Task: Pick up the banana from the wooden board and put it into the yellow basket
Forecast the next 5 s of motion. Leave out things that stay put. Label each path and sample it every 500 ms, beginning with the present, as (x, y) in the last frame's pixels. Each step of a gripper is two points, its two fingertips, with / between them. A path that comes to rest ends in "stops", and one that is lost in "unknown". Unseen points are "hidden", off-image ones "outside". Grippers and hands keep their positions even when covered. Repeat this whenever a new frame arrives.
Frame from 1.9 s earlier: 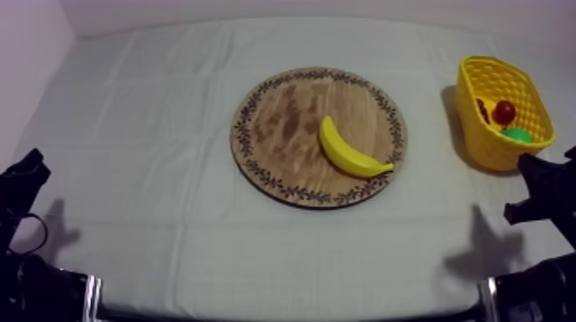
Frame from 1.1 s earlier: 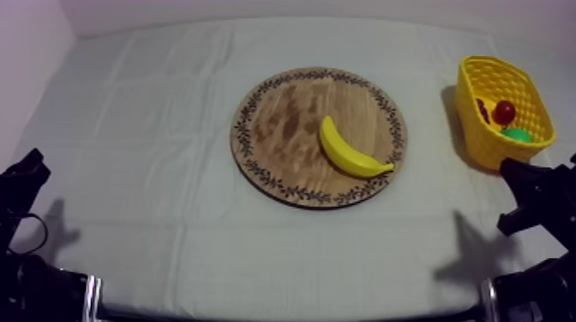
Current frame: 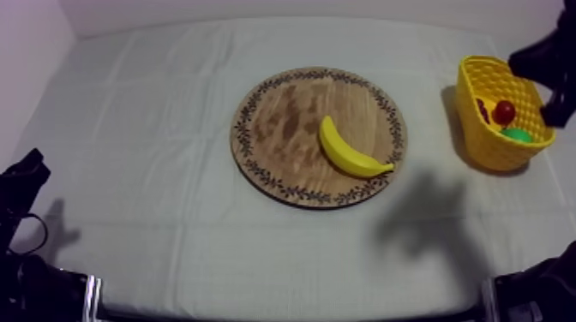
yellow banana: (349, 154) (349, 154) (349, 154) (349, 154) (349, 154) (349, 154) (349, 154) (349, 154) (350, 148) (360, 119) (378, 79)
robot's right gripper: (516, 57)/(516, 57) (444, 9)/(444, 9) (380, 63)/(382, 60) (356, 80)/(395, 45) (346, 110)/(395, 67) (334, 150)/(378, 108) (319, 158)/(361, 121) (314, 163)/(353, 128) (323, 152)/(340, 138) (329, 128)/(346, 113) (348, 67)/(368, 52)

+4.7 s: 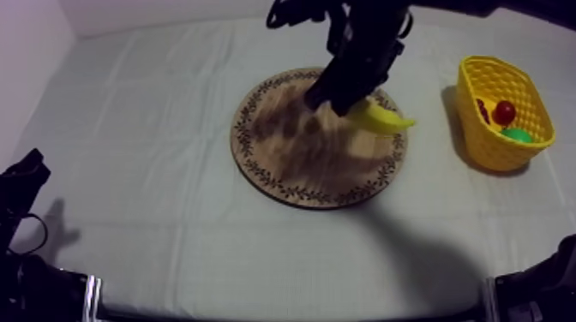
yellow banana: (364, 108) (387, 59) (426, 49) (495, 53) (528, 68) (530, 81) (512, 105) (500, 122) stops
red tomato: (504, 112) (504, 112) (504, 112) (504, 112) (504, 112) (504, 112) (507, 117) (510, 123) stops
robot's right gripper: (336, 108)/(354, 93) (356, 52)/(377, 37) (391, 32)/(412, 22) (468, 32)/(489, 28) (521, 46)/(540, 46) (509, 55)/(529, 56) (493, 89)/(516, 89) (477, 94)/(523, 93) (488, 80)/(535, 80) (516, 72)/(544, 73) (538, 107)/(542, 106)

